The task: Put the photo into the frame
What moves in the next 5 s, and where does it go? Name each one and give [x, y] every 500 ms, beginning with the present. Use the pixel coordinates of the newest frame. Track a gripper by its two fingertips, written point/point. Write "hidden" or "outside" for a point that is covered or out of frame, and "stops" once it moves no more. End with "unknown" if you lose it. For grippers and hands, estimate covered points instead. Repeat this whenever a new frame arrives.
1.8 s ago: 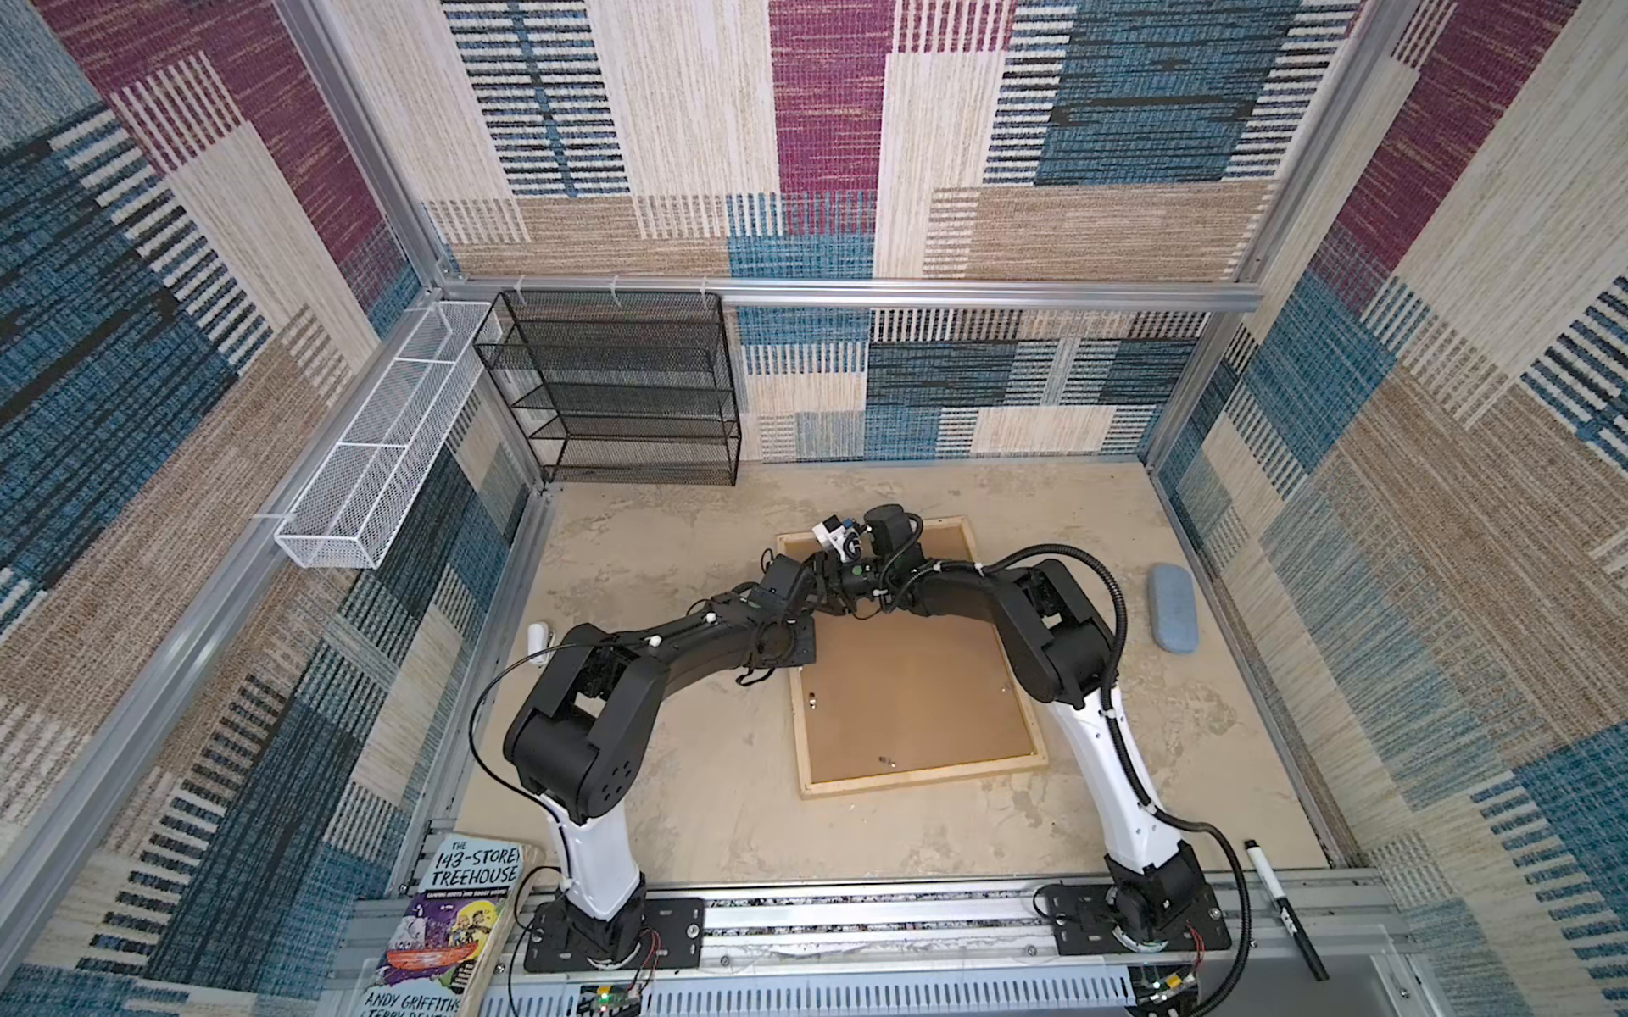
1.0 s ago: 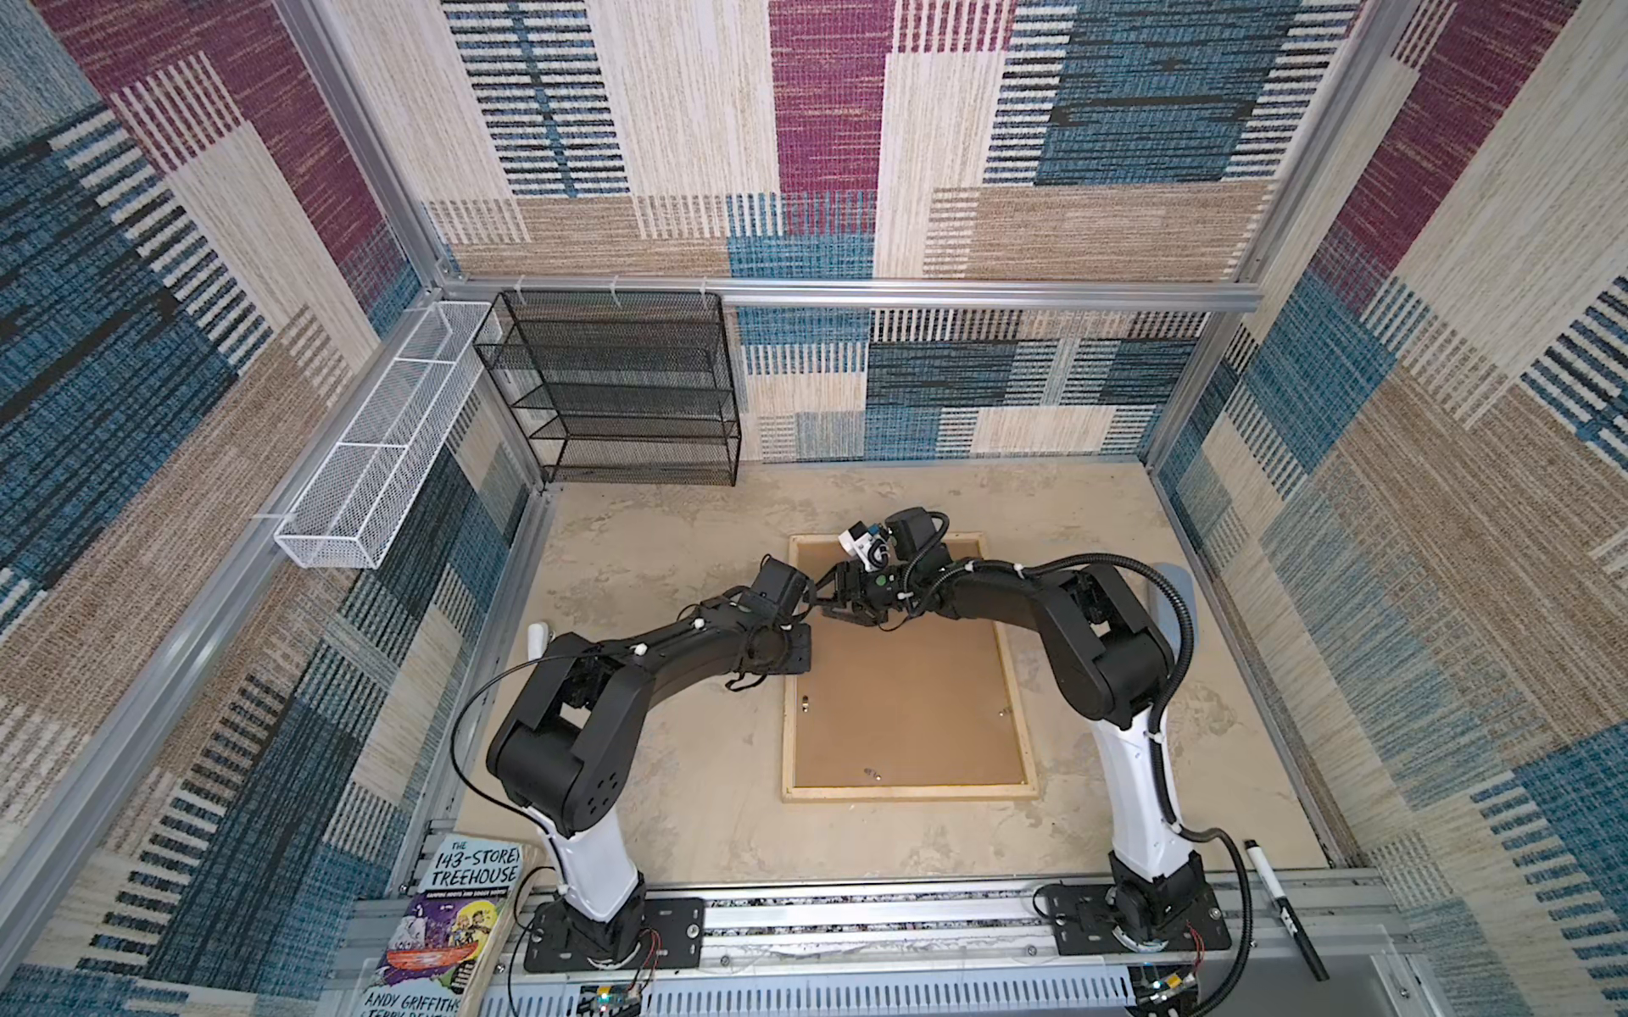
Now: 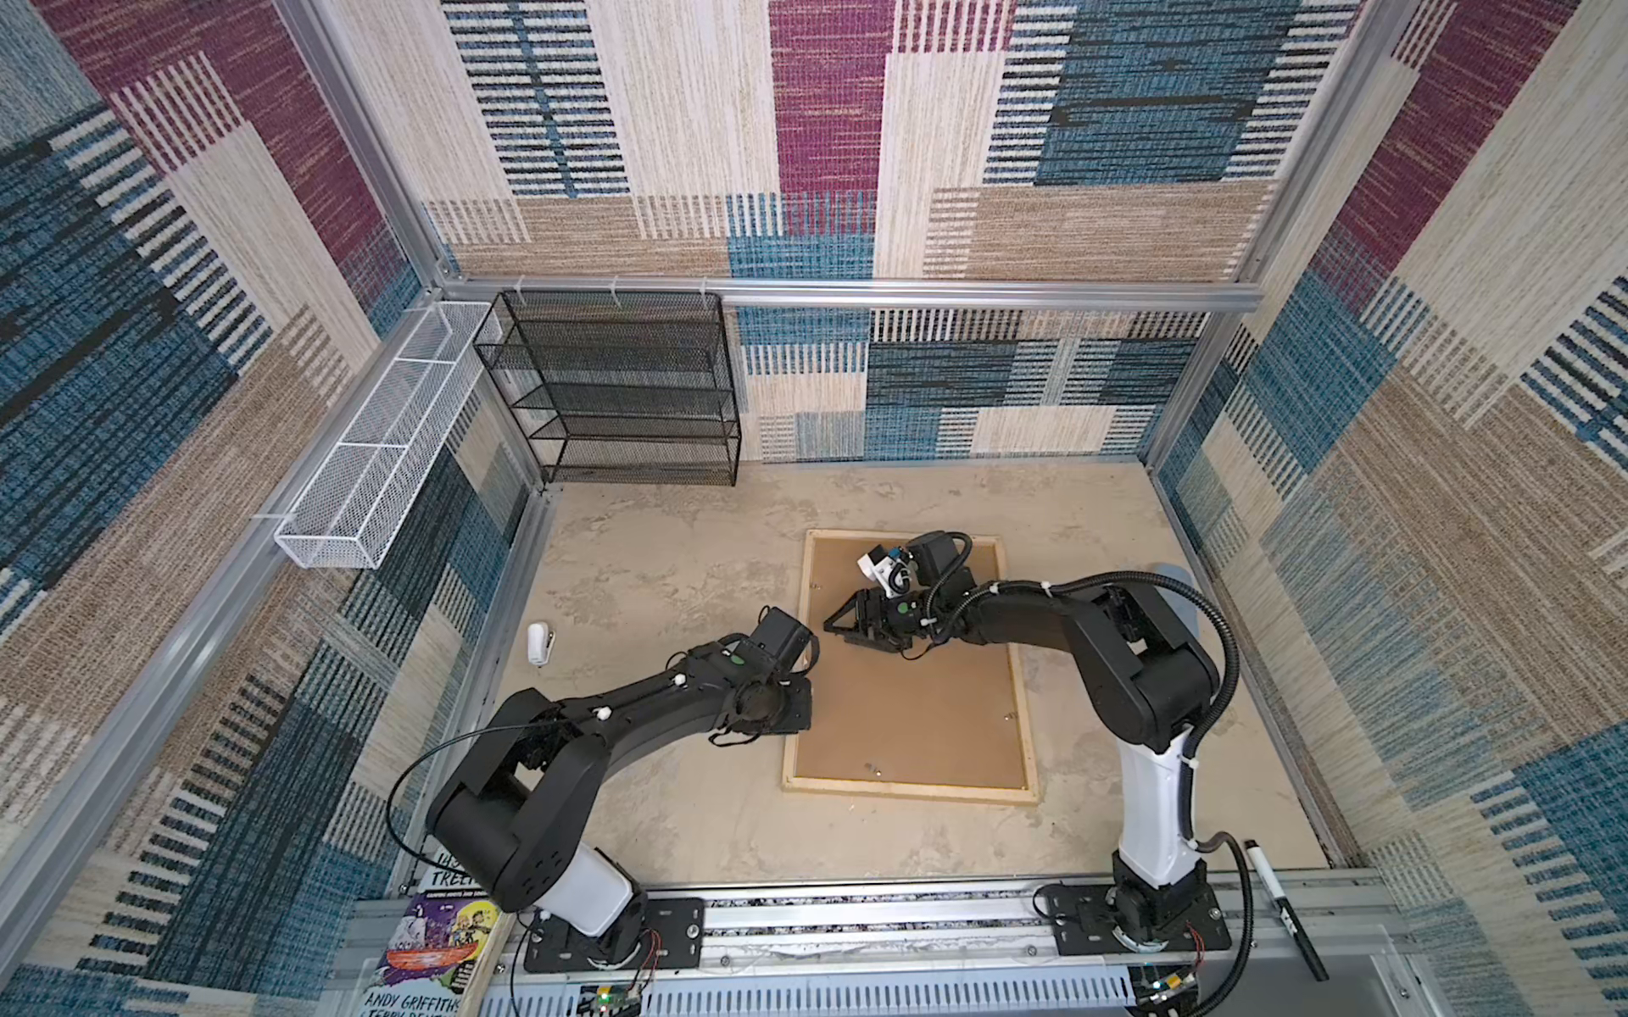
wooden picture frame: [906, 659] [910, 620] stops
robot's left gripper: [790, 719]/[798, 719] [805, 680]/[813, 679] [800, 690]/[813, 689] stops
robot's right gripper: [825, 626]/[845, 637] [827, 634]/[848, 644] [821, 637]/[841, 646] [812, 643]/[831, 651] [797, 648]/[816, 655] stops

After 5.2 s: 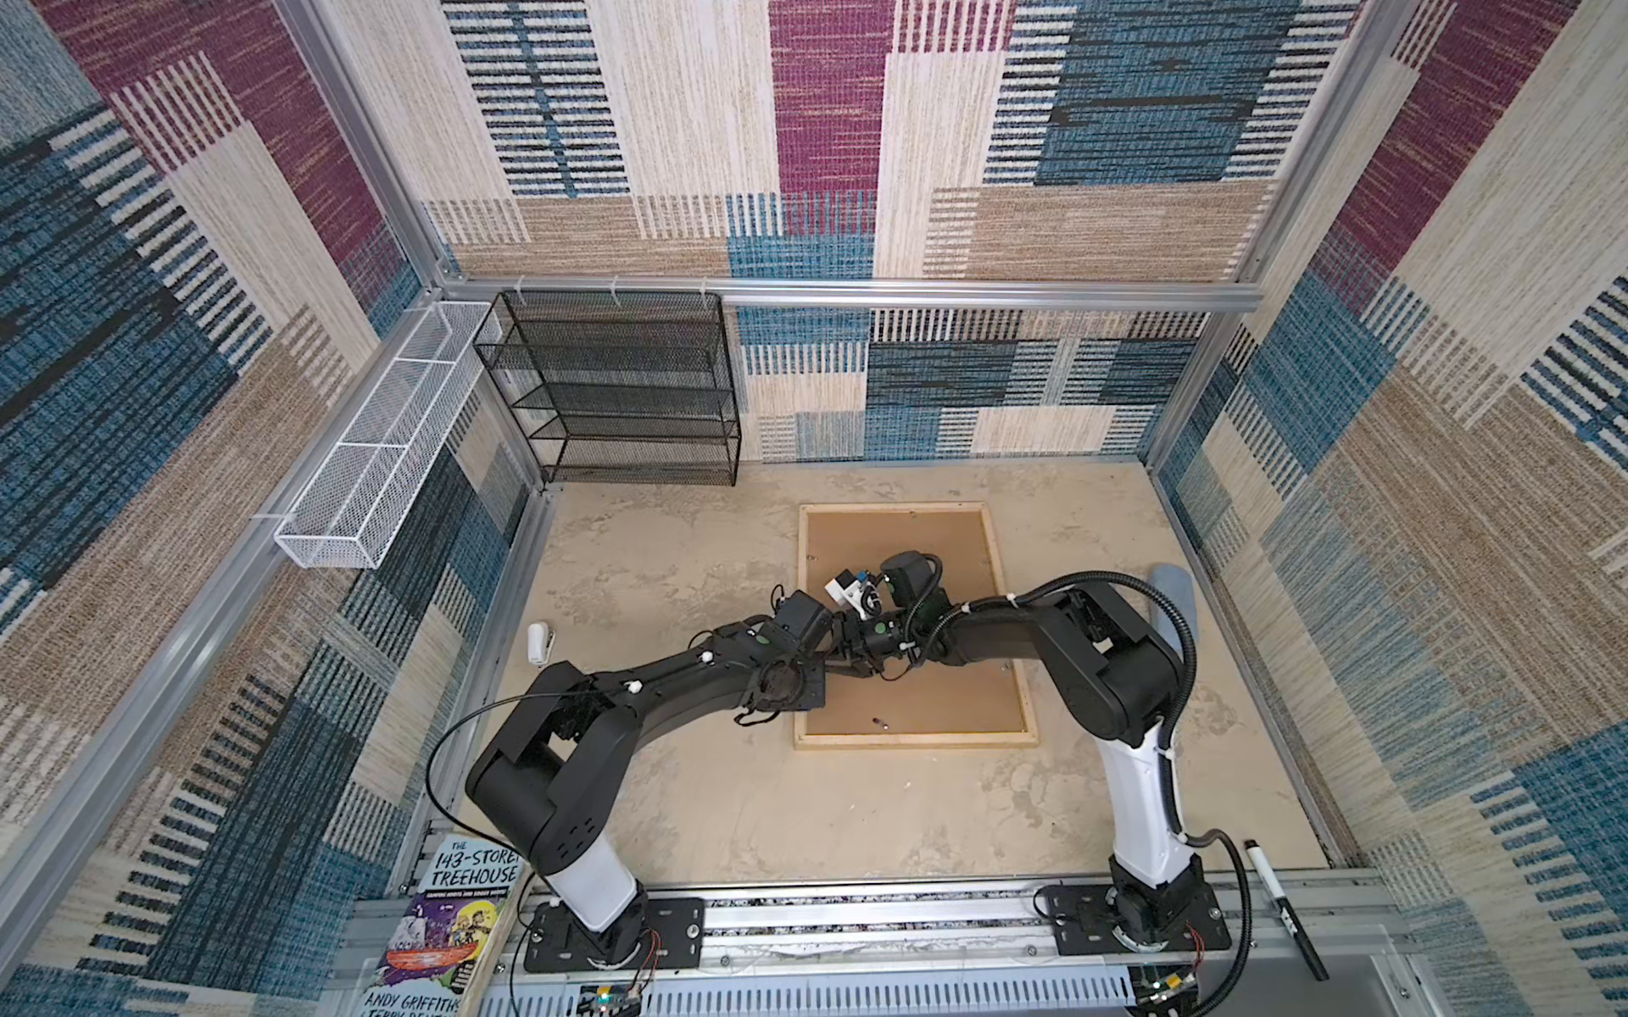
robot's left gripper: [797, 693]/[805, 693] [798, 695]/[806, 695] [796, 695]/[804, 694] [794, 692]/[803, 693] [789, 686]/[805, 687] [804, 723]/[821, 725] [828, 761]/[844, 765] [811, 754]/[828, 755] [771, 717]/[787, 716] [766, 700]/[793, 697] [786, 718]/[812, 716]
robot's right gripper: [800, 653]/[816, 666] [799, 654]/[815, 667] [794, 654]/[809, 667] [792, 650]/[807, 664] [821, 589]/[839, 597] [881, 499]/[913, 497] [910, 488]/[943, 488] [935, 491]/[967, 492] [1004, 548]/[1039, 558] [1014, 587]/[1048, 600] [1013, 580]/[1047, 592]

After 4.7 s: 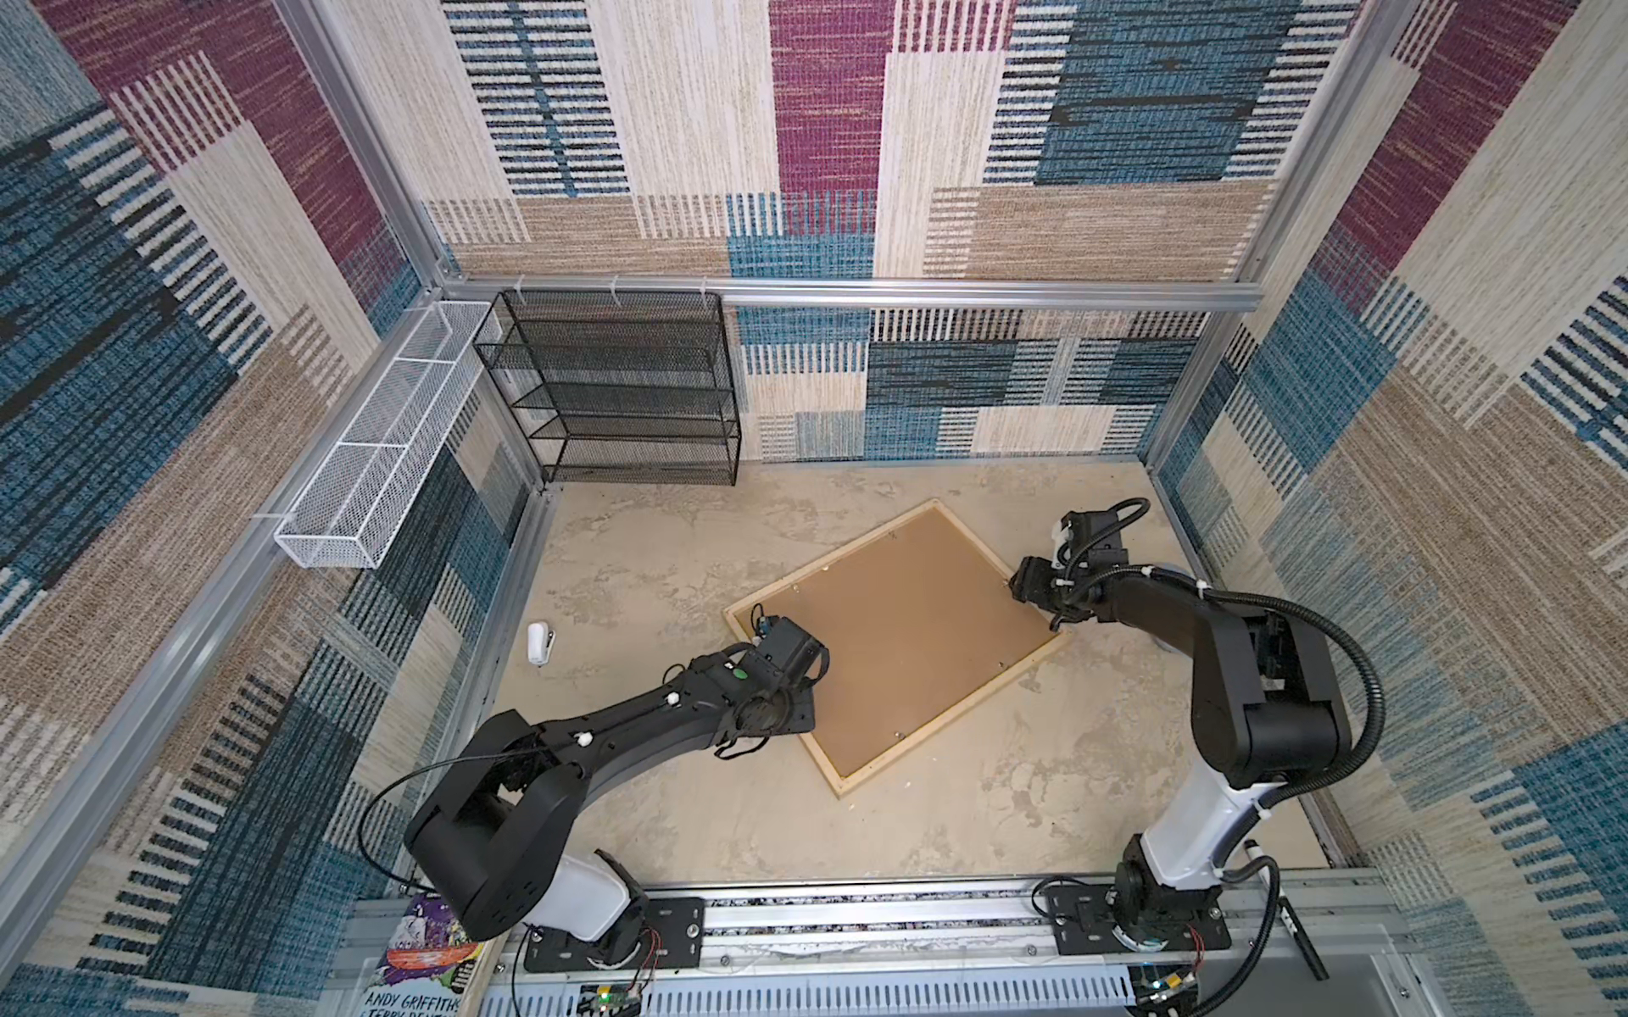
wooden picture frame: [895, 633] [913, 654] [931, 675] [939, 684] [939, 684] [938, 683] [932, 680] stops
robot's right gripper: [1013, 583]/[1047, 596] [1013, 576]/[1048, 588] [1012, 563]/[1046, 575] [911, 598]/[937, 607] [832, 626]/[853, 633] [793, 635]/[812, 641] [787, 634]/[804, 640] [785, 640]/[799, 641] [788, 633]/[803, 638] stops

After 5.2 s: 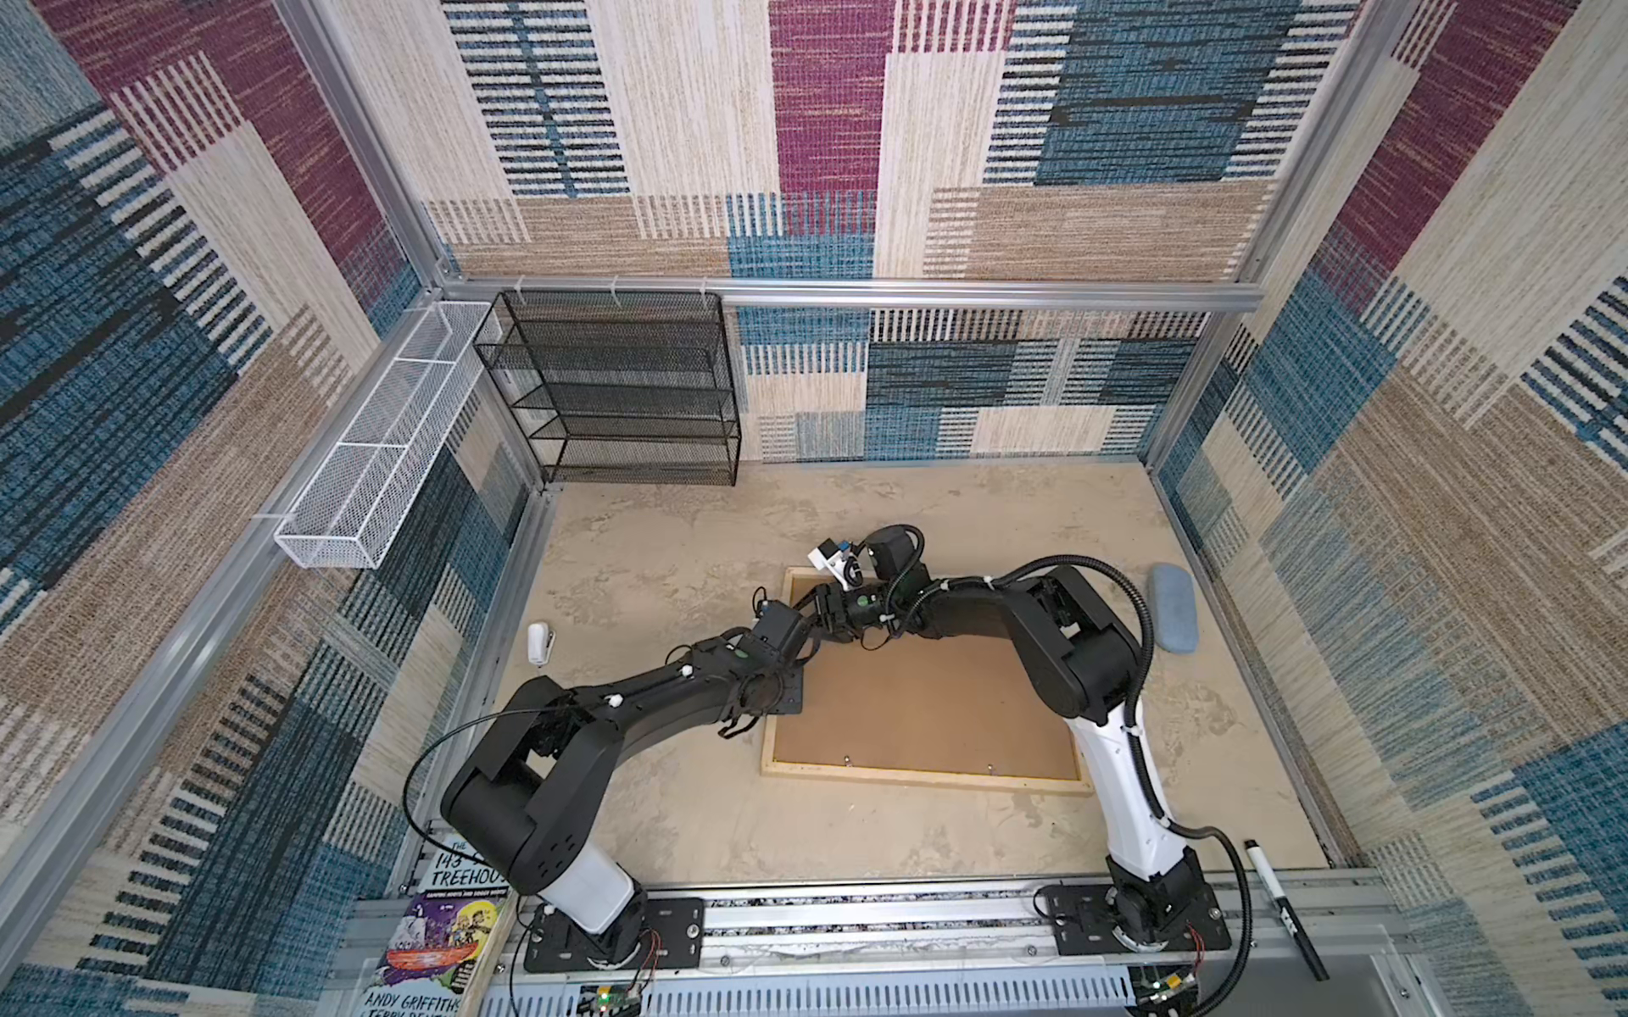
robot's right gripper: [782, 623]/[796, 632] [779, 616]/[795, 624] [779, 633]/[794, 635] [777, 638]/[791, 637] [778, 642]/[791, 638] [772, 639]/[790, 636] [775, 648]/[789, 640] [776, 650]/[790, 642] [772, 654]/[789, 643] [775, 656]/[789, 642] [838, 612]/[862, 610]

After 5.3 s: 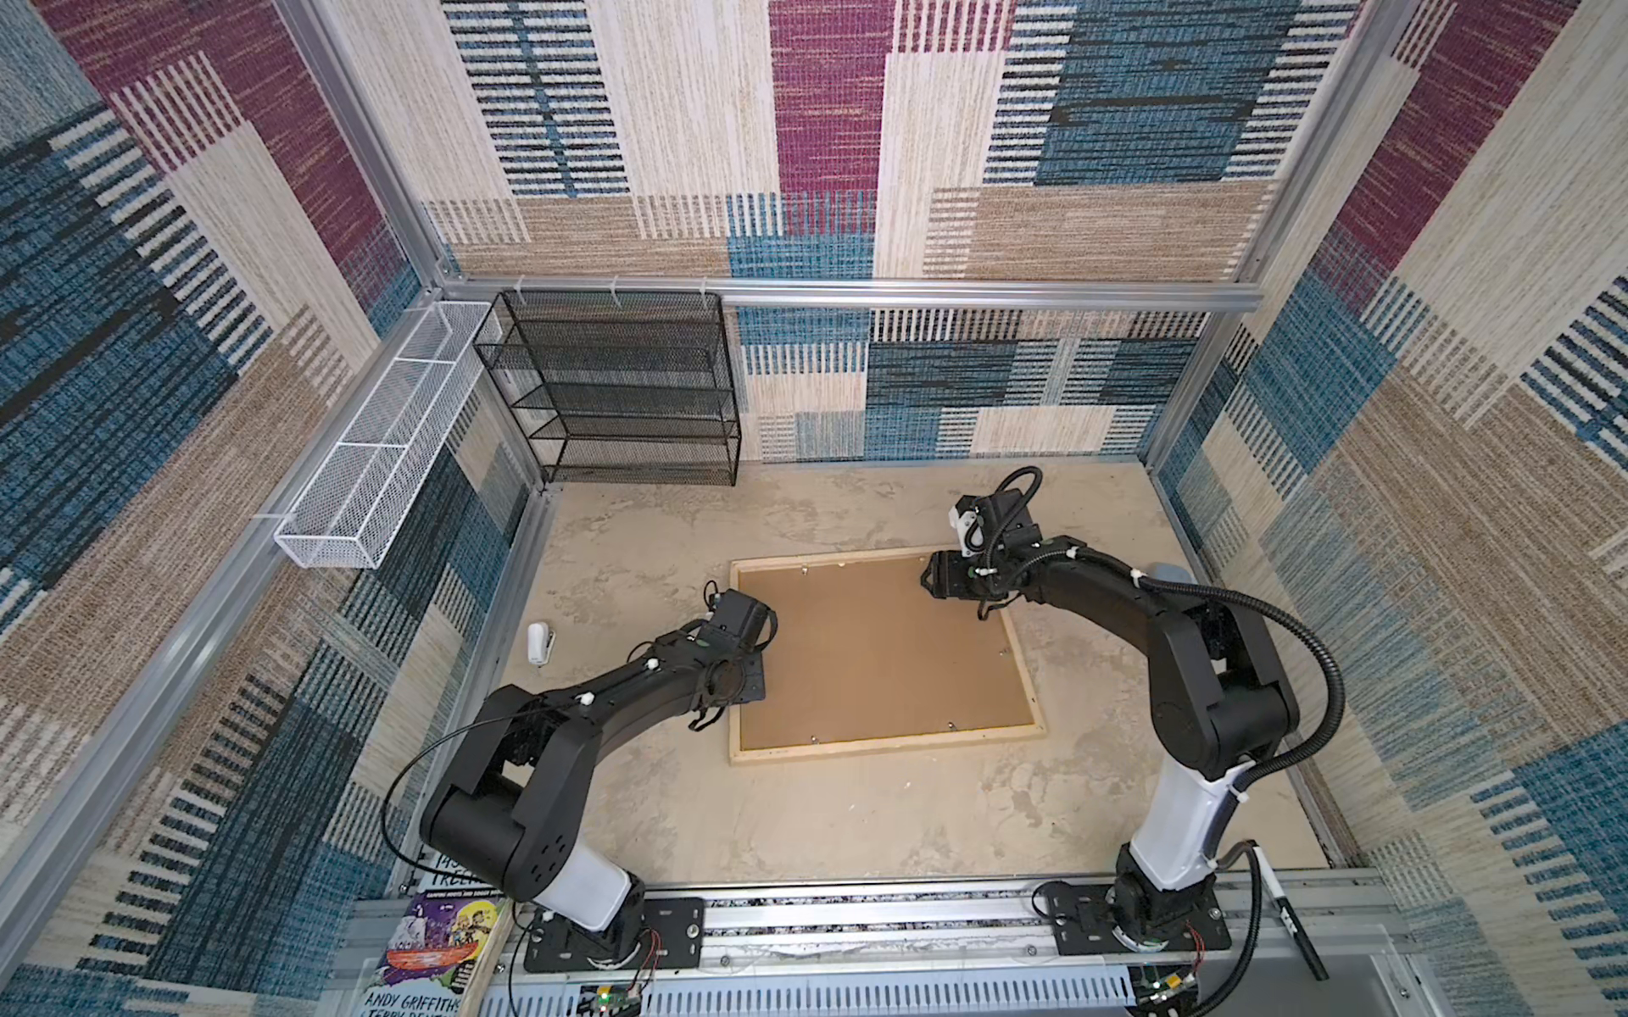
wooden picture frame: [870, 648] [870, 648] [870, 648] [870, 648] [870, 637] [870, 605] [872, 603] [870, 605] [866, 597] [863, 581] [857, 578]
robot's left gripper: [730, 683]/[739, 682] [719, 678]/[744, 676] [721, 676]/[752, 674] [758, 671]/[793, 677] [819, 691]/[856, 712] [870, 717]/[897, 749] [882, 696]/[904, 724] [891, 686]/[902, 699] [893, 673]/[900, 684] [901, 623]/[909, 637] [886, 576]/[898, 589]
robot's right gripper: [921, 581]/[956, 583] [976, 599]/[1006, 601] [985, 606]/[1005, 607] [995, 610]/[1005, 610] [996, 589]/[1005, 589] [1000, 542]/[1009, 542] [1001, 536]/[1010, 537] [1004, 539]/[1013, 539] [1009, 524]/[1030, 525] [1100, 531]/[1138, 543] [1106, 540]/[1142, 553]

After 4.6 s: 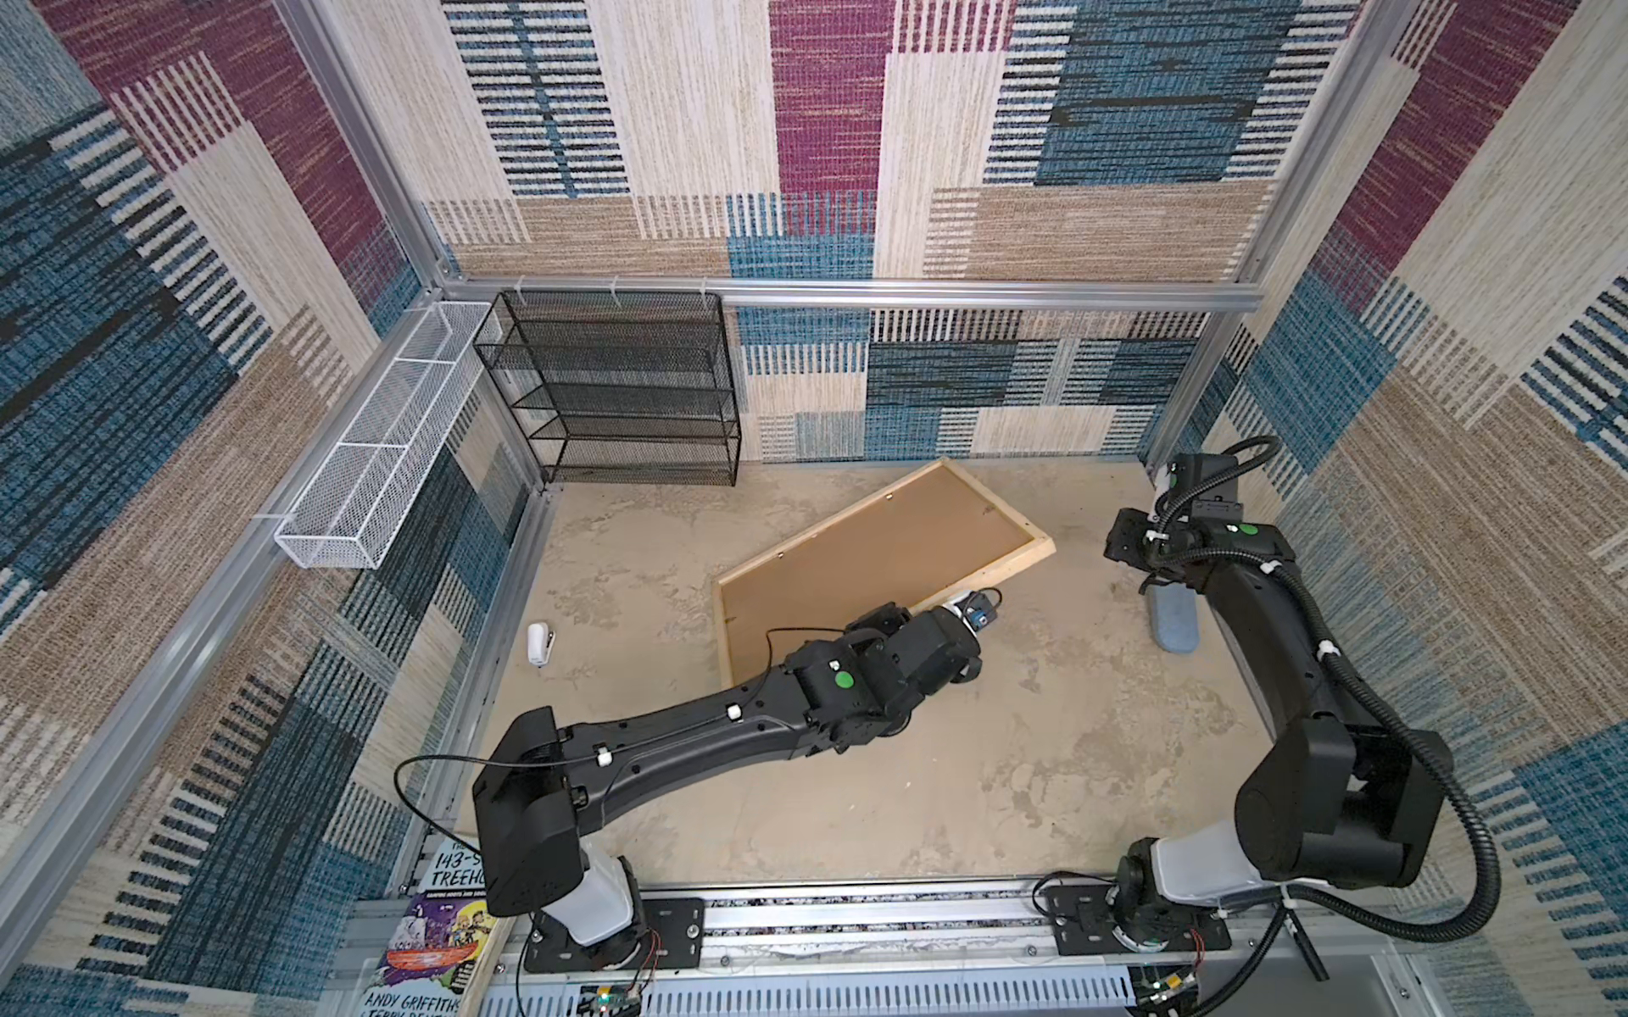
wooden picture frame: [862, 577] [856, 579] [851, 584] [846, 598] [843, 585] [863, 615] [876, 639] [885, 651] stops
robot's left gripper: [897, 611]/[906, 625] [884, 575]/[896, 588] [889, 539]/[903, 551] [857, 510]/[872, 516] [812, 484]/[826, 483] [781, 543]/[793, 540] [776, 590]/[788, 586] [785, 608]/[795, 604] [775, 614]/[791, 607] [756, 621]/[773, 613] [724, 673]/[734, 669]
robot's right gripper: [1110, 537]/[1147, 550] [1104, 540]/[1139, 553] [1089, 542]/[1123, 555] [1078, 542]/[1110, 554] [1071, 550]/[1102, 563] [1034, 586]/[1060, 599] [996, 614]/[1024, 629] [991, 623]/[1019, 638] [994, 622]/[1022, 638] [1000, 621]/[1028, 635] [1022, 604]/[1031, 607]

